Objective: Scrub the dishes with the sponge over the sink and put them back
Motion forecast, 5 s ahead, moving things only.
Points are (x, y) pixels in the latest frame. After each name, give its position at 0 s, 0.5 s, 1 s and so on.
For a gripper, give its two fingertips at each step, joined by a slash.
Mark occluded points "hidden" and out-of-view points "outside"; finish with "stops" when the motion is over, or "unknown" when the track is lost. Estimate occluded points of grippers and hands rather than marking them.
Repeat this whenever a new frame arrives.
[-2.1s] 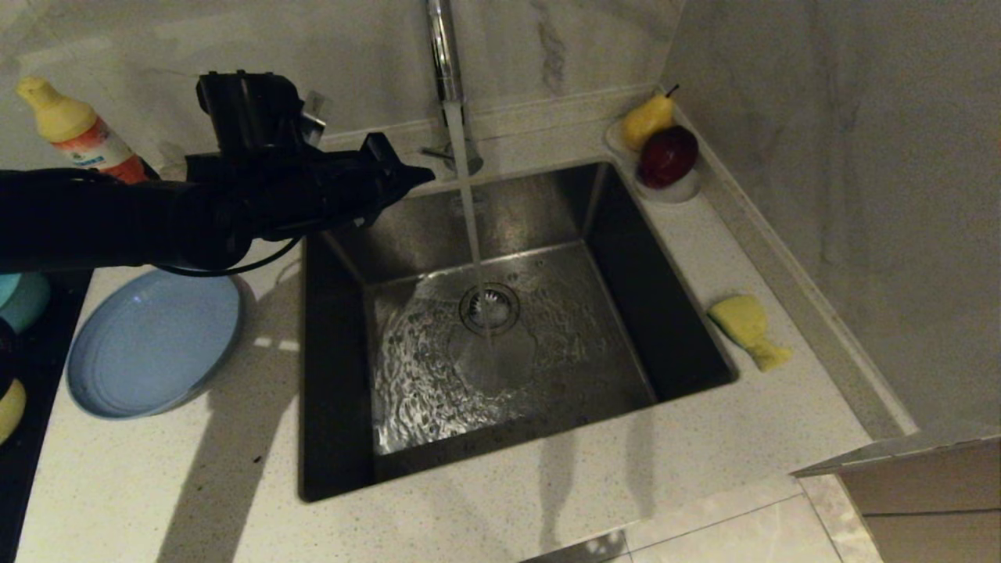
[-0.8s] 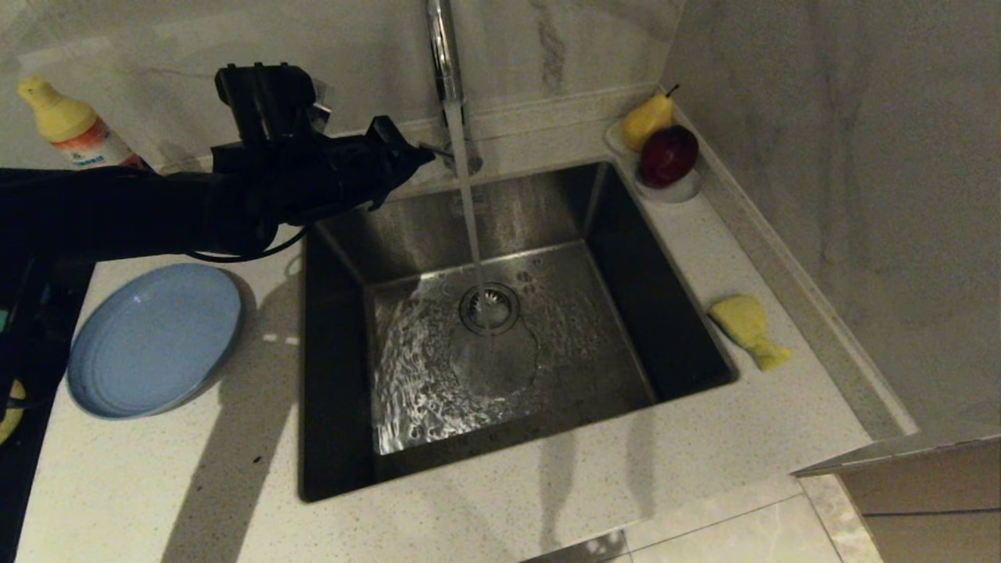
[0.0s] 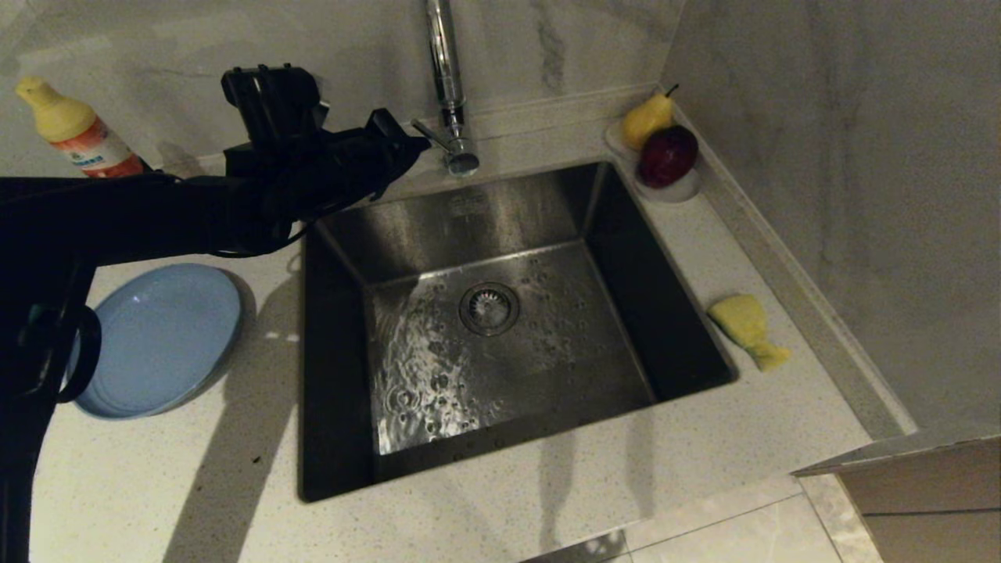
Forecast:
robot's left gripper: (422, 143)/(423, 143) (411, 149)/(412, 149) (354, 139)/(354, 138) (230, 208)/(231, 208) (80, 250)/(82, 250) outside outside outside/(8, 287) outside/(40, 267) outside/(70, 284) (11, 351)/(88, 296)

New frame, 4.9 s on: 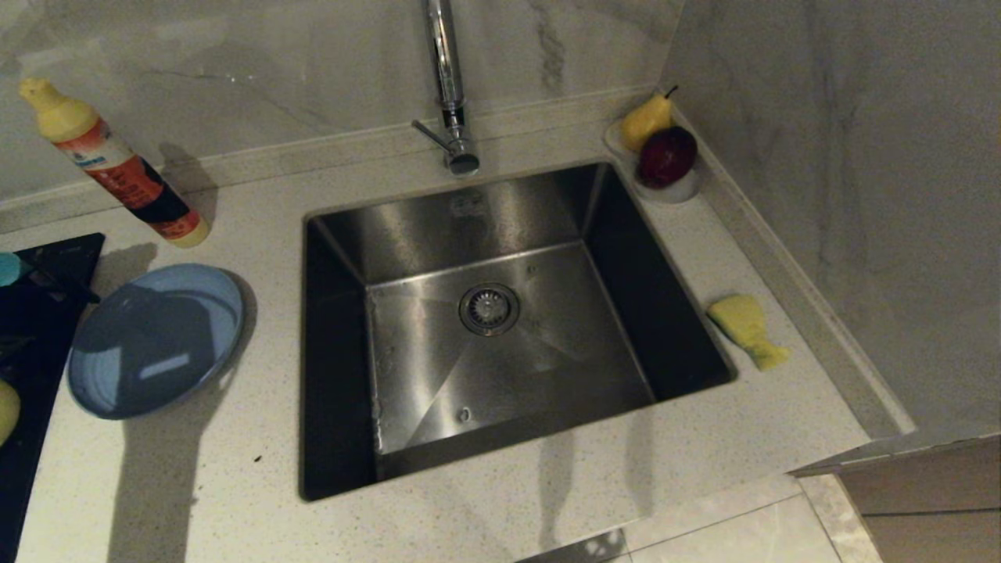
yellow bowl: (0, 411) (0, 411) (0, 411) (1, 409) (1, 406) (2, 399) (0, 367) (28, 331) (111, 324) (145, 318) (155, 311)
robot's left gripper: (12, 353)/(90, 299) outside/(51, 258) outside/(46, 313) outside/(72, 335) (4, 391)/(87, 331) (12, 371)/(56, 339) outside (22, 274)/(23, 273) (145, 282)/(146, 281) (192, 290)/(193, 289) (195, 290)/(224, 275)

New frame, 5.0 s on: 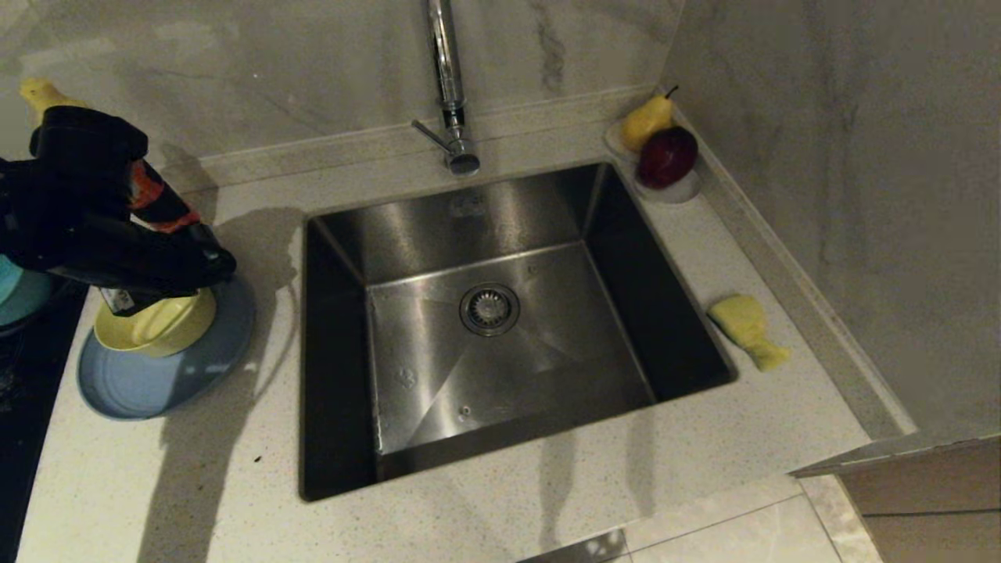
robot's left gripper: (195, 290)/(224, 275) (143, 242)/(209, 206) (18, 206)/(65, 180) outside outside outside/(36, 225) outside/(42, 230) outside/(56, 239) outside/(68, 252) (9, 306)/(65, 269) (25, 275)/(27, 274)

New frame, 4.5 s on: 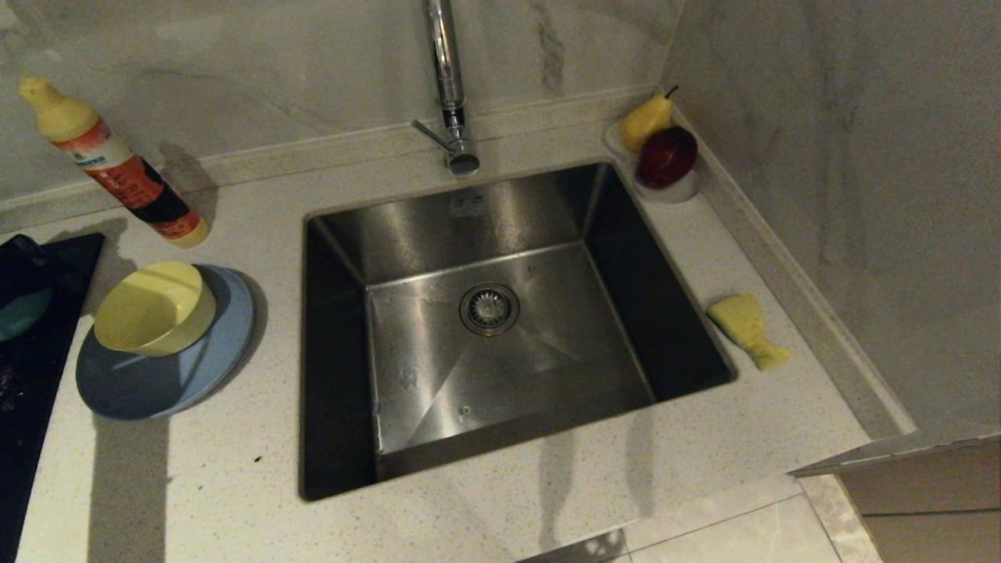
teal bowl: (6, 300) (3, 290) (0, 280) (41, 281) (88, 294) (117, 307) (135, 310) stops
robot's left gripper: (7, 308)/(67, 268) (26, 276)/(28, 275) outside (83, 219)/(85, 217) (140, 251)/(142, 250) (168, 274)/(171, 273) (169, 276)/(174, 274) (127, 244)/(183, 218) (124, 177)/(161, 157) (166, 142)/(167, 142) (4, 322)/(6, 322)

